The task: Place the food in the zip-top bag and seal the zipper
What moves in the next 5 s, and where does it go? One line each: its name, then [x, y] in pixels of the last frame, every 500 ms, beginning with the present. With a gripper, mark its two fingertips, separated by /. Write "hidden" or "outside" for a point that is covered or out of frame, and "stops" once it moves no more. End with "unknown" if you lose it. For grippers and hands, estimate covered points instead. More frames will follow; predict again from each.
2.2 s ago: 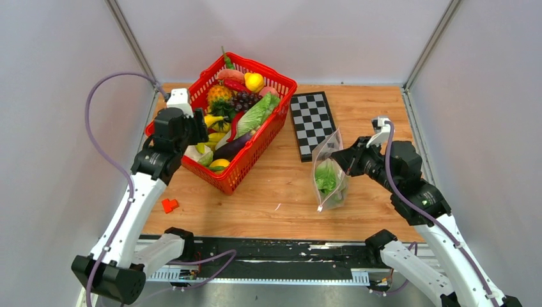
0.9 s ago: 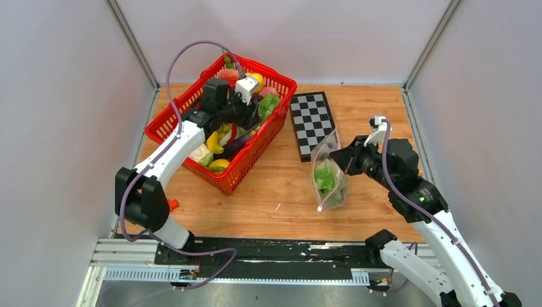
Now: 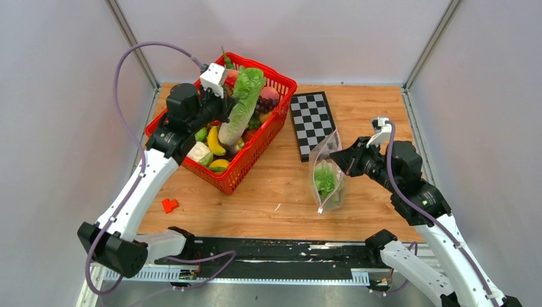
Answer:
orange toy pineapple: hidden hidden [220, 100] [221, 101] [221, 98] [220, 89] [242, 88] [298, 107] [320, 125] [322, 138] [315, 143]
clear zip-top bag: [327, 171] [326, 171] [325, 171] [325, 171] [325, 171] [325, 171] [324, 171] [321, 172] [315, 173] [312, 175] [311, 176]
long napa cabbage: [240, 106] [248, 109] [256, 111] stops
small green leafy vegetable: [326, 182] [325, 182] [324, 182] [324, 182] [324, 182] [324, 182] [322, 182] [319, 181] [315, 183] [312, 185] [310, 187]
robot's left gripper: [237, 99]/[237, 99] [240, 97]/[240, 97] [238, 96]/[255, 102] [210, 103]/[229, 103] [220, 113]/[220, 113] [212, 105]/[212, 105] [235, 99]/[235, 99] [292, 124]/[292, 124] [318, 145]/[318, 145] [322, 155]/[322, 155] [308, 156]/[308, 156]
robot's right gripper: [332, 154]/[332, 154] [330, 154]/[331, 154] [329, 153]/[330, 153] [328, 153]/[329, 153] [328, 153]/[329, 153] [328, 153]/[329, 153] [324, 151]/[325, 151] [322, 148]/[323, 148] [319, 147]/[320, 147] stops

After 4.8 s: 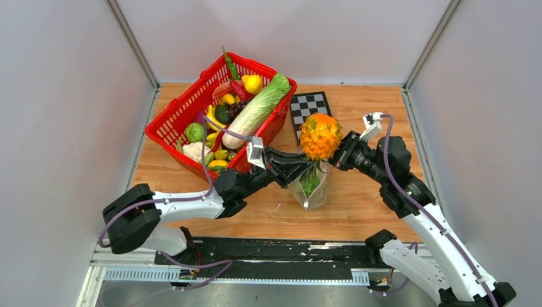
orange toy pineapple: [319, 143] [310, 142] [320, 141] [311, 149] [303, 156] [303, 155] [303, 156] [308, 157] [309, 151] [314, 152] [309, 158]
small green leafy vegetable: [311, 186] [309, 189] [309, 190] [312, 193] [314, 194] [314, 193] [315, 193] [316, 193] [316, 193] [318, 194] [320, 195]
robot's left gripper: [314, 159]/[314, 159] [303, 154]/[303, 154] [313, 155]/[313, 155] [313, 161]/[320, 173] [301, 159]/[310, 174] [291, 153]/[304, 174] [287, 153]/[299, 176] [293, 152]/[304, 177] [289, 150]/[297, 163] [303, 152]/[308, 165] [294, 169]/[298, 182]

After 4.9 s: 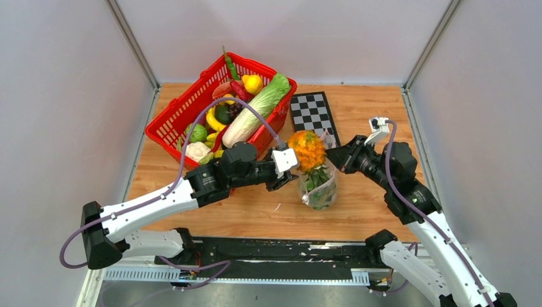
orange toy pineapple: [310, 158] [308, 161] [306, 163] [307, 169] [310, 177] [311, 180] [311, 180] [313, 181] [321, 183] stops
clear zip-top bag: [319, 173] [318, 173] [317, 174] [320, 175] [326, 178] [329, 179] [329, 179] [328, 178] [324, 174] stops
small green leafy vegetable: [320, 195] [320, 195] [319, 194] [324, 193] [332, 192] [335, 191] [335, 191] [334, 191] [329, 178] [326, 176] [325, 174]
robot's left gripper: [295, 166]/[299, 177] [292, 164]/[299, 182] [286, 162]/[292, 178] [274, 145]/[286, 162] [297, 156]/[303, 169] [307, 161]/[309, 175] [276, 140]/[290, 157] [279, 159]/[294, 169] [303, 168]/[309, 178] [310, 173]/[315, 184] [299, 173]/[309, 188]

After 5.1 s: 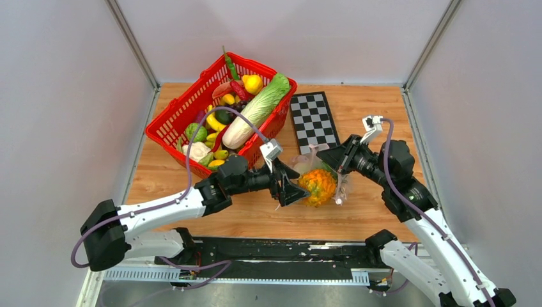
orange toy pineapple: [318, 185] [317, 182] [317, 182] [318, 176] [322, 169] [323, 159] [323, 152] [323, 151] [323, 150] [330, 144] [330, 143]
clear zip-top bag: [322, 174] [321, 173] [320, 172] [321, 170] [326, 165] [324, 155] [325, 151] [323, 149] [325, 151] stops
robot's left gripper: [300, 176]/[310, 192] [298, 179]/[309, 200] [301, 180]/[314, 203] [305, 177]/[314, 191] [307, 166]/[319, 183] [307, 159]/[321, 175] [305, 153]/[320, 168] [305, 153]/[320, 168] [306, 153]/[321, 168] [314, 144]/[330, 159] [314, 144]/[329, 158]
robot's right gripper: [318, 152]/[318, 152] [317, 151]/[318, 151] [316, 150]/[317, 150] [315, 153]/[316, 153] [323, 149]/[325, 149] [338, 153]/[353, 152] [343, 160]/[359, 161] [343, 150]/[357, 155] [349, 149]/[355, 151] [344, 154]/[347, 154] [344, 155]/[347, 156]

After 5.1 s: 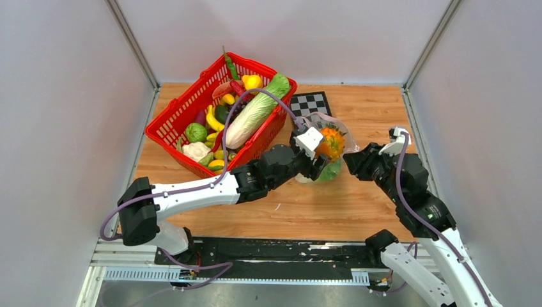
orange toy pineapple: [329, 143] [329, 144] [329, 144] [329, 144] [331, 142] [331, 142] [331, 146] [326, 154] stops
clear zip-top bag: [327, 148] [325, 148] [325, 148] [325, 148] [325, 149] [325, 152] [328, 156] [328, 162] stops
small green leafy vegetable: [329, 170] [329, 170] [329, 170] [329, 170] [327, 172] [326, 175] [328, 177] [332, 179] stops
robot's left gripper: [313, 144]/[329, 159] [312, 146]/[328, 159] [312, 145]/[328, 159] [313, 145]/[328, 159] [316, 138]/[332, 152] [315, 137]/[332, 151] [311, 144]/[326, 157] [308, 136]/[326, 156] [277, 158]/[296, 170] [280, 152]/[299, 152] [288, 155]/[297, 153]
robot's right gripper: [345, 155]/[350, 156] [343, 153]/[352, 160] [348, 149]/[352, 157] [347, 148]/[348, 149] [340, 156]/[341, 156] [339, 156]/[339, 156] [341, 157]/[341, 157] stops

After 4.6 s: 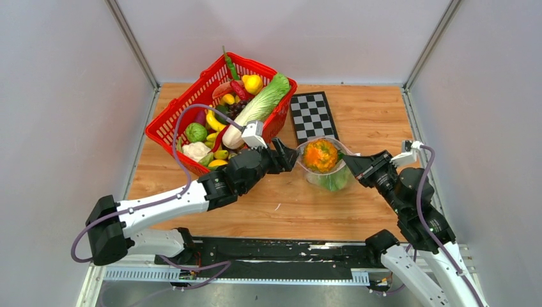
orange toy pineapple: [322, 156] [322, 156] [322, 157] [320, 156] [313, 164] [313, 168] [321, 176] [329, 184] [324, 180] [325, 169] [321, 173]
clear zip-top bag: [326, 163] [326, 162] [327, 161] [326, 160] [314, 158] [314, 159] [324, 166] [333, 174] [330, 172] [325, 159] [320, 161]
small green leafy vegetable: [335, 180] [335, 180] [335, 180] [335, 179] [322, 181] [323, 182] [339, 184] [355, 185] [350, 187] [334, 181] [306, 174]
robot's left gripper: [282, 152]/[299, 151] [289, 154]/[297, 153] [294, 151]/[299, 152] [299, 145]/[299, 145] [297, 127]/[297, 127] [298, 128]/[298, 128] [286, 121]/[310, 133] [280, 141]/[302, 154] [292, 170]/[307, 178] [316, 135]/[316, 135] [314, 151]/[314, 151]
robot's right gripper: [344, 156]/[345, 157] [345, 156]/[345, 157] [344, 156]/[345, 157] [341, 156]/[344, 157] [344, 159]/[358, 153] [317, 155]/[333, 150] [337, 143]/[338, 143] [333, 153]/[334, 153] [332, 154]/[333, 154] [343, 145]/[344, 145] [336, 151]/[337, 151]

